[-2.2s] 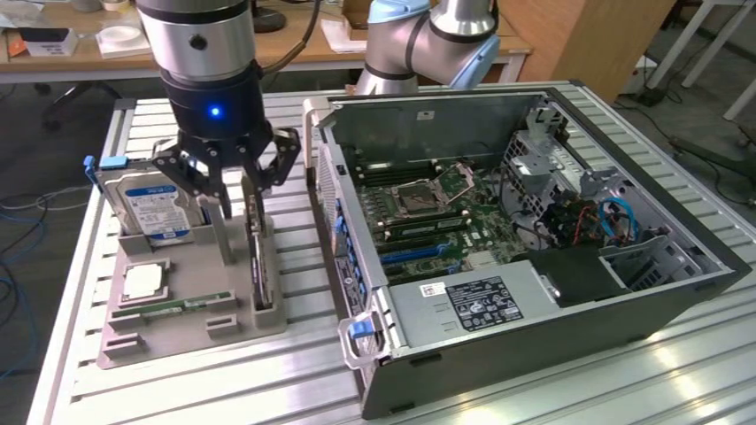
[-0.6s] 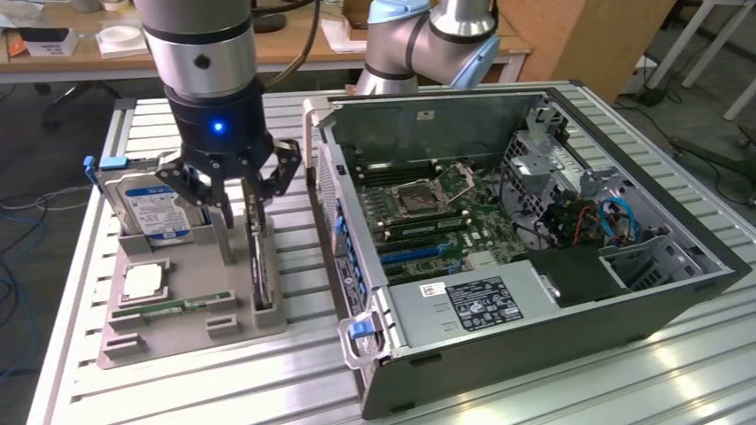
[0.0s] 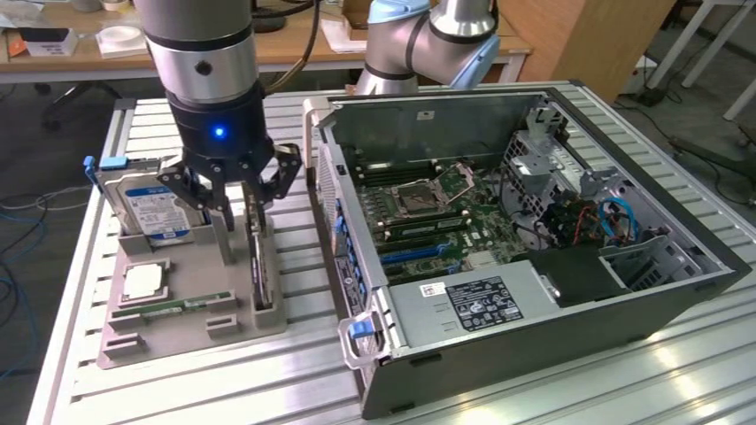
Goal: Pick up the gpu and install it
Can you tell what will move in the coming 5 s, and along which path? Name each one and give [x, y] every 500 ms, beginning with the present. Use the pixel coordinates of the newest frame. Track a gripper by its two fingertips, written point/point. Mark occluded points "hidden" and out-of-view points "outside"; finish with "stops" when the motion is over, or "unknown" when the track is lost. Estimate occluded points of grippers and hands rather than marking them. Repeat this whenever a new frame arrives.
gripper: [261, 225]/[233, 230] [262, 228]/[234, 232] [262, 230]/[234, 234] [263, 231]/[235, 235] [263, 233]/[235, 237] [264, 236]/[236, 240] [264, 238]/[237, 242] [265, 240]/[238, 245] [265, 243]/[238, 247] stops

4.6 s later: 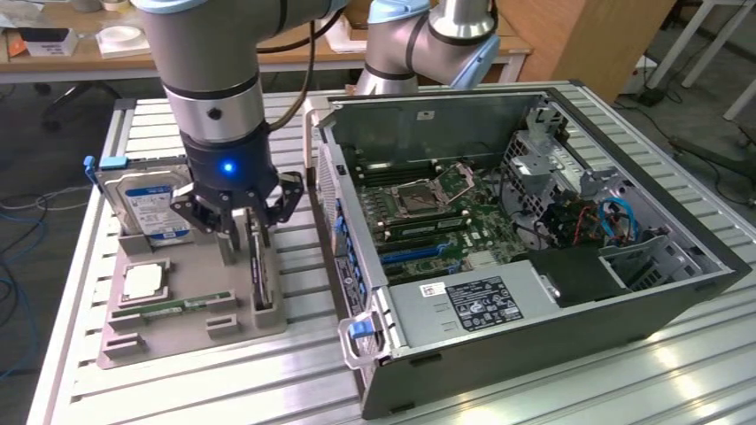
gripper: [266, 246]/[239, 250] [266, 248]/[240, 252] [267, 251]/[241, 255] [267, 254]/[241, 258] stops

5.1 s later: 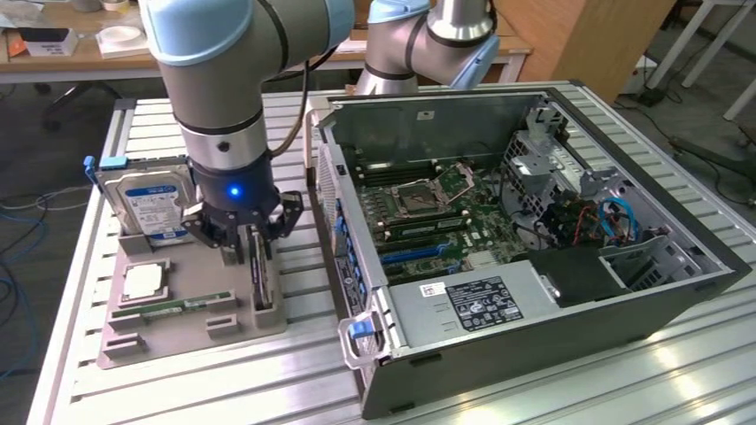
gripper: [268, 257]/[243, 261] [268, 259]/[243, 263] [268, 259]/[243, 263] [264, 260]/[248, 262] [262, 260]/[249, 262] [262, 260]/[249, 262] [262, 259]/[249, 262] [261, 256]/[248, 258] [261, 251]/[247, 253] [260, 246]/[247, 248] [259, 242]/[246, 244]

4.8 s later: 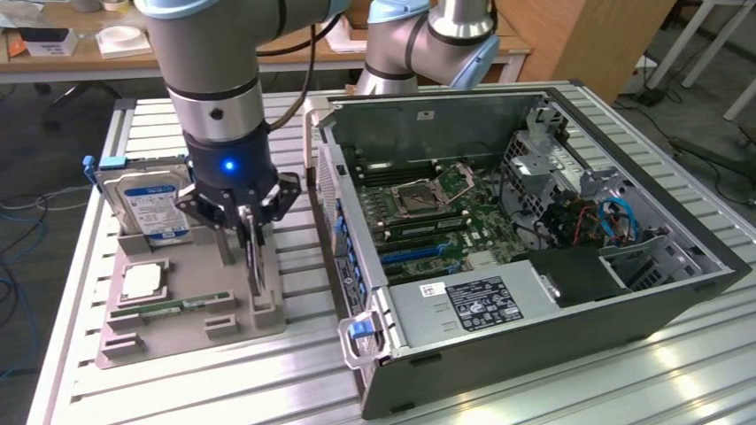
slim graphics card: [253, 240] [252, 236] [252, 233] [250, 228] [249, 223] [248, 218] [247, 213] [246, 208] [245, 201] [244, 195] [242, 189]
gripper: [259, 244]/[246, 246] [259, 241]/[245, 243] [258, 237]/[244, 239] [258, 233]/[244, 235] [257, 228]/[242, 230] [256, 223]/[241, 225] [255, 217]/[240, 219] [254, 212]/[239, 214] [253, 205]/[238, 207] [252, 200]/[236, 202] [251, 194]/[235, 196]

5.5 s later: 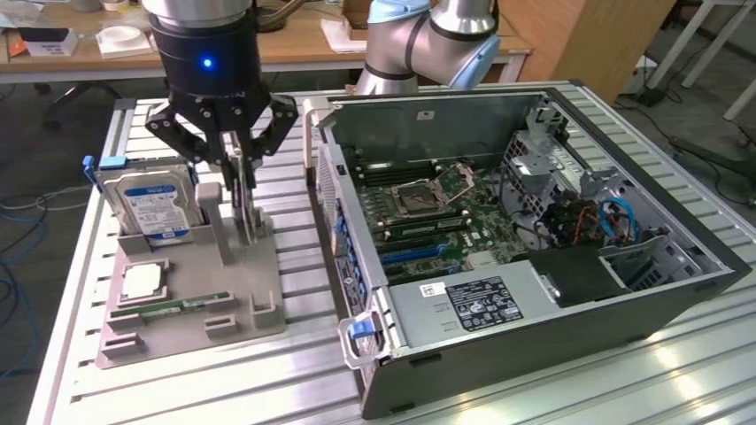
slim graphics card: [241, 184] [240, 180] [240, 176] [239, 171] [238, 168] [238, 166] [238, 163] [236, 159] [235, 153] [234, 150] [236, 147]
gripper: [250, 188]/[234, 190] [249, 182]/[233, 184] [247, 176]/[231, 178] [247, 174]/[231, 176] [247, 174]/[231, 176] [247, 174]/[230, 176] [247, 170]/[230, 172] [246, 165]/[229, 167] [246, 161]/[228, 162] [245, 157]/[228, 158] [246, 153]/[228, 155]

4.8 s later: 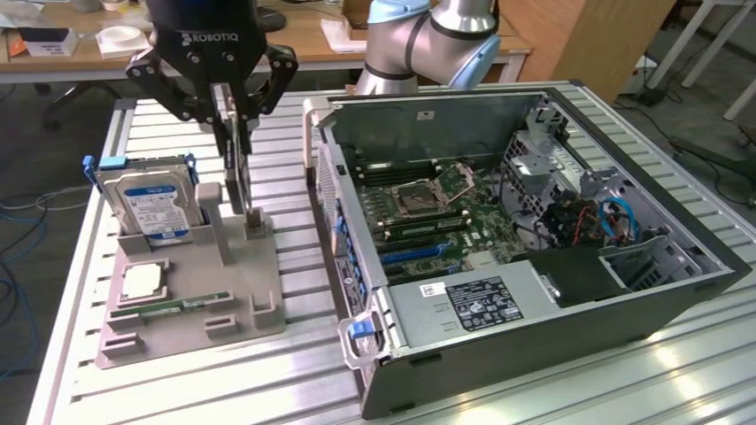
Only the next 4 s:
slim graphics card: [234, 148] [240, 146] [248, 145] [257, 144] [266, 143] [275, 142] [283, 141] [292, 140] [301, 140]
gripper: [245, 154]/[228, 156] [249, 152]/[232, 154] [258, 151]/[241, 153] [267, 150]/[250, 152] [276, 149]/[259, 151] [283, 149]/[267, 150] [290, 148]/[274, 149] [298, 146]/[282, 148] [307, 145]/[291, 147]

